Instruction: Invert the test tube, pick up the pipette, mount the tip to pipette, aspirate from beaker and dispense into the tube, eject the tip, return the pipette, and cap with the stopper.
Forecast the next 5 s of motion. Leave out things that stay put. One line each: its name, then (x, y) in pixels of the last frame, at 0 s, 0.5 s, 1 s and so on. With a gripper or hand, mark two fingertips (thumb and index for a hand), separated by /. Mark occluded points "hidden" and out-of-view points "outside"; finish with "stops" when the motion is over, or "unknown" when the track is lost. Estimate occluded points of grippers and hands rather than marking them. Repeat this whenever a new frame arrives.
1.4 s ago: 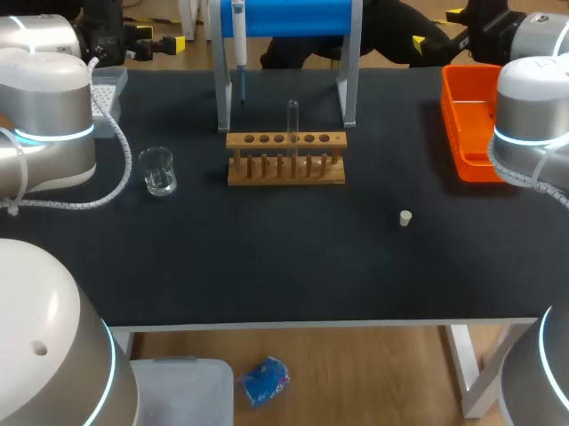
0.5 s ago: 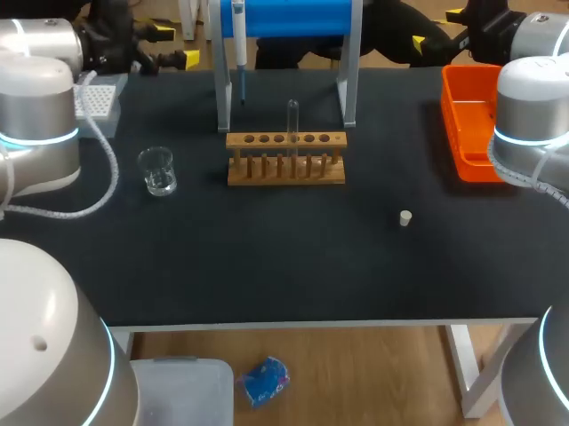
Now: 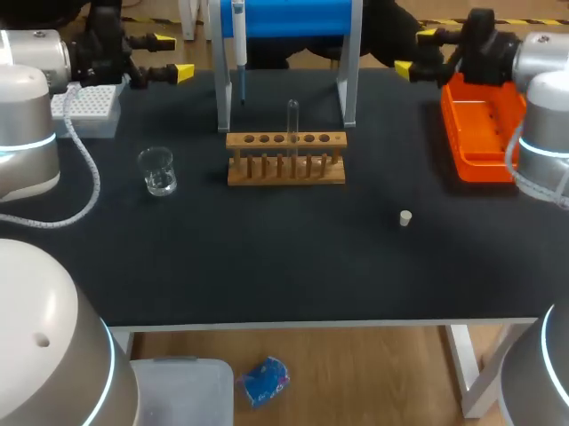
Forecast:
clear glass test tube: (293, 138) (293, 138) (293, 138) (293, 138) (293, 138) (293, 138) (293, 138) (293, 137) (292, 134) (292, 127) (293, 119)
person's hand: outside outside outside outside outside (413, 17)/(421, 22) (395, 12)/(404, 18) outside outside outside outside
robot's left gripper: (177, 44)/(193, 66) (180, 40)/(195, 64) (190, 54)/(199, 82) (189, 66)/(199, 94) stops
robot's right gripper: (393, 66)/(412, 41) (403, 90)/(414, 58) (397, 92)/(403, 61) (373, 128)/(370, 95) (336, 132)/(331, 98) (317, 130)/(311, 99) (290, 128)/(285, 99) (282, 123)/(279, 105) (282, 118)/(281, 112) (282, 110)/(281, 104) (284, 98)/(283, 92)

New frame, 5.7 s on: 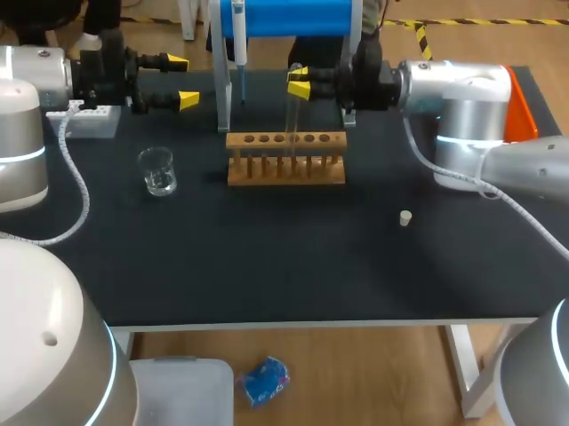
clear glass test tube: (293, 110) (303, 97) (313, 95) (322, 97) (331, 97) (334, 94) (335, 88) (336, 90) (341, 94) (341, 99) (337, 105)
robot's left gripper: (189, 66)/(198, 94) (189, 66)/(198, 94) (189, 66)/(198, 94) (189, 66)/(198, 94) (188, 63)/(197, 92) (192, 56)/(203, 100) (204, 57)/(211, 107) (216, 57)/(223, 105) (218, 64)/(227, 104) (245, 67)/(249, 106) (292, 74)/(291, 114)
robot's right gripper: (285, 85)/(285, 79) (293, 71)/(292, 65) (309, 65)/(308, 58) (317, 66)/(316, 62) (315, 58)/(315, 59) (314, 57)/(315, 62) (317, 51)/(316, 60) (314, 58)/(314, 67) (318, 65)/(317, 74) (315, 70)/(315, 79) (310, 75)/(310, 84)

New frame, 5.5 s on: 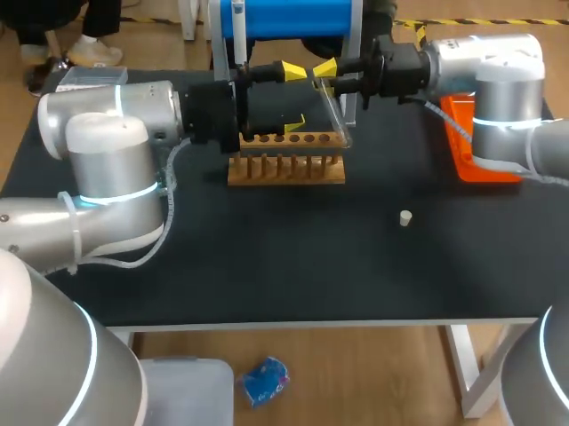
clear glass test tube: (333, 111) (333, 111) (333, 111) (333, 111) (333, 111) (333, 111) (333, 109) (333, 104) (332, 99) stops
robot's left gripper: (307, 78)/(305, 119) (318, 84)/(316, 124) (330, 86)/(327, 126) (358, 96)/(354, 136) (372, 106)/(367, 146) (365, 115)/(360, 145) (366, 126)/(364, 135) (366, 126)/(364, 135) (364, 124)/(363, 133) (362, 122)/(361, 131) (359, 121)/(358, 130)
robot's right gripper: (311, 75)/(310, 83) (311, 75)/(310, 83) (311, 75)/(310, 83) (311, 75)/(310, 83) (311, 75)/(310, 83) (311, 75)/(310, 83) (311, 74)/(310, 83) (311, 66)/(309, 91) (312, 58)/(309, 98) (323, 60)/(318, 93) (343, 73)/(339, 93)

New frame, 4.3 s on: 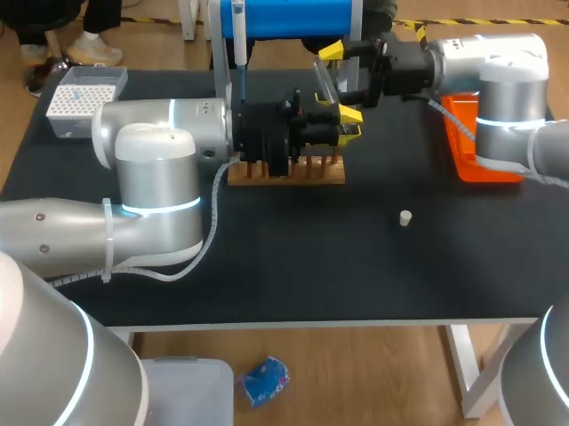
clear glass test tube: (332, 97) (330, 96) (329, 96) (329, 96) (329, 96) (329, 96) (329, 96) (331, 99) (327, 97) (322, 95) (315, 96)
robot's left gripper: (363, 122)/(361, 131) (360, 121)/(359, 130) (359, 121)/(358, 130) (359, 121)/(358, 130) (359, 121)/(358, 130) (359, 121)/(358, 130) (359, 121)/(358, 130) (359, 119)/(358, 129) (349, 94)/(348, 106) (344, 89)/(343, 101) (335, 83)/(335, 95)
robot's right gripper: (317, 58)/(313, 95) (335, 66)/(330, 92) (348, 72)/(344, 91) (354, 89)/(346, 95) (371, 118)/(364, 100) (373, 130)/(369, 102) (384, 139)/(375, 108) stops

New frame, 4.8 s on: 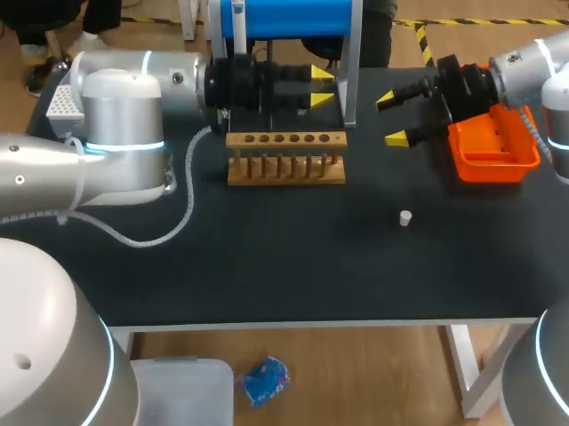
clear glass test tube: (317, 94) (312, 100) (306, 102) (301, 100) stops
robot's left gripper: (334, 80)/(334, 92) (336, 80)/(336, 92) (328, 75)/(327, 85) (327, 71)/(326, 81) (326, 63)/(325, 72) (324, 60)/(324, 69) (332, 57)/(332, 64) (328, 56)/(328, 63) (325, 54)/(326, 61) (323, 60)/(324, 67) (321, 61)/(322, 68)

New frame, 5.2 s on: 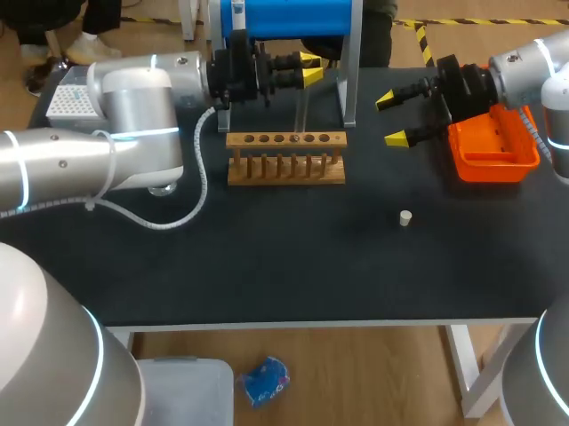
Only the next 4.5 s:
clear glass test tube: (302, 99) (300, 99) (300, 101) (300, 106) (299, 111) (298, 115) stops
robot's left gripper: (322, 61)/(323, 69) (319, 61)/(320, 68) (320, 64)/(321, 72) (321, 70)/(322, 78) (320, 75)/(321, 82) (318, 80)/(320, 87) stops

